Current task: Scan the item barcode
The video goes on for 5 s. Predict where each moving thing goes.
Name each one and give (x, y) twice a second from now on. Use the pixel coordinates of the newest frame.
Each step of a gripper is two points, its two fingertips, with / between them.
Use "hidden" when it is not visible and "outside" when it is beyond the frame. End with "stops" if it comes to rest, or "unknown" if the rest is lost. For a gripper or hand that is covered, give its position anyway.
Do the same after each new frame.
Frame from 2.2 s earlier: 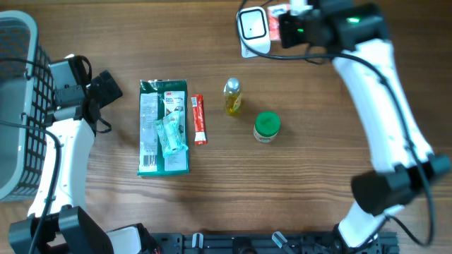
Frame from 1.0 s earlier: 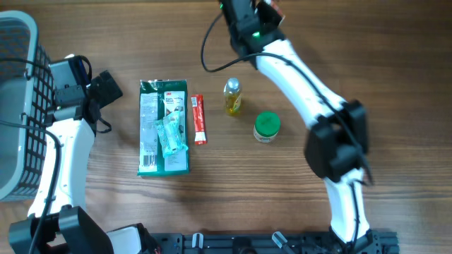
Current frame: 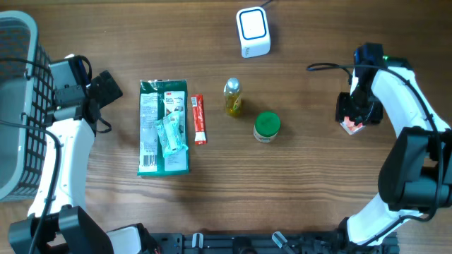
jar with green lid: (266, 127) (266, 127) (266, 127) (266, 127) (266, 127) (265, 128) (268, 137) stops
right gripper: (343, 115)/(363, 125) (293, 95)/(314, 109) (246, 110)/(291, 137) (245, 109)/(287, 136) (245, 112)/(285, 135) (249, 121)/(282, 130) (249, 135)/(286, 130) (253, 128)/(297, 128) (254, 129)/(296, 132) (253, 133)/(292, 137) (252, 137)/(288, 143)

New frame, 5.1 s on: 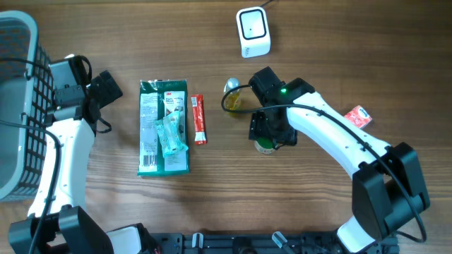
jar with green lid: (266, 138) (264, 135) (262, 132) (261, 132) (263, 133) (267, 133) (268, 134) (268, 134) (266, 133) (261, 131) (253, 129)
right gripper: (251, 138)/(287, 144) (249, 135)/(284, 140) (247, 133)/(282, 137) (243, 136)/(280, 133) (248, 136)/(280, 133) (250, 138)/(282, 135) (251, 139)/(283, 135) (251, 140)/(284, 136) (252, 131)/(280, 137) (251, 120)/(275, 137) (243, 116)/(264, 139)

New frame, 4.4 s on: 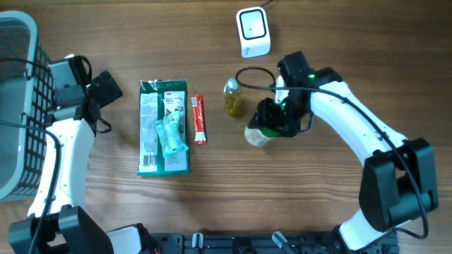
jar with green lid: (263, 131) (254, 129) (249, 128) (253, 127) (270, 107) (301, 57) (275, 15) (258, 11) (255, 10) (262, 8) (282, 22)
right gripper: (252, 121)/(277, 137) (244, 117)/(266, 139) (239, 114)/(260, 140) (244, 114)/(265, 138) (263, 94)/(280, 116) (292, 45)/(301, 65) (268, 8)/(272, 27) (250, 3)/(256, 24) (246, 2)/(253, 23) (254, 1)/(260, 21) (275, 16)/(283, 32)

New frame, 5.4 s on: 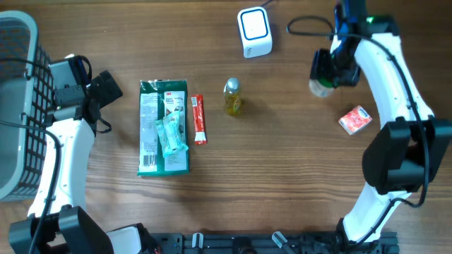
small red and white box: (355, 120) (364, 123) (370, 124) (370, 124) (370, 124) (370, 124) (370, 124) (370, 124) (370, 124) hidden (370, 124)
jar with green lid: (323, 82) (342, 112) (344, 117) (344, 116) (344, 118) hidden (344, 118) hidden hidden (344, 118) (344, 118)
bottle of yellow liquid: (232, 97) (232, 97) (232, 97) (232, 97) (232, 97) (232, 97) (232, 97) (237, 92) (241, 86) (250, 102) (256, 116)
right gripper: (313, 75)/(338, 84) (329, 104)/(355, 113) (334, 107)/(359, 119) (328, 96)/(348, 105) (319, 80)/(330, 86) (234, 66)/(232, 93) (214, 96)/(244, 99) (225, 85)/(243, 96) (236, 75)/(242, 93) (256, 86)/(259, 100) (269, 99)/(265, 109)

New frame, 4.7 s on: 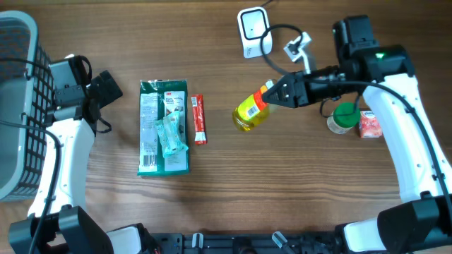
bottle of yellow liquid: (255, 107) (257, 122) (264, 120) (260, 111) (267, 104) hidden hidden hidden hidden hidden hidden
right gripper: (267, 90)/(263, 99) (270, 105)/(266, 115) (279, 104)/(270, 116) (276, 96)/(269, 106) (283, 90)/(277, 98) (273, 65)/(272, 76) (259, 35)/(264, 50) (250, 18)/(259, 34) (251, 18)/(260, 35) (251, 18)/(261, 35) (272, 37)/(284, 49)

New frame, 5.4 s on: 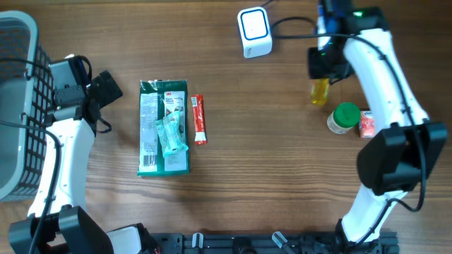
bottle of yellow liquid: (321, 85) (374, 82) (397, 87) stops
right gripper: (314, 75)/(331, 76) (372, 71)/(388, 79) (392, 73)/(412, 86) (369, 74)/(402, 96) (302, 85)/(324, 104) (236, 95)/(245, 113) (203, 110)/(204, 130) (204, 113)/(206, 134) (194, 118)/(197, 139) (193, 126)/(198, 141) (201, 126)/(205, 133)

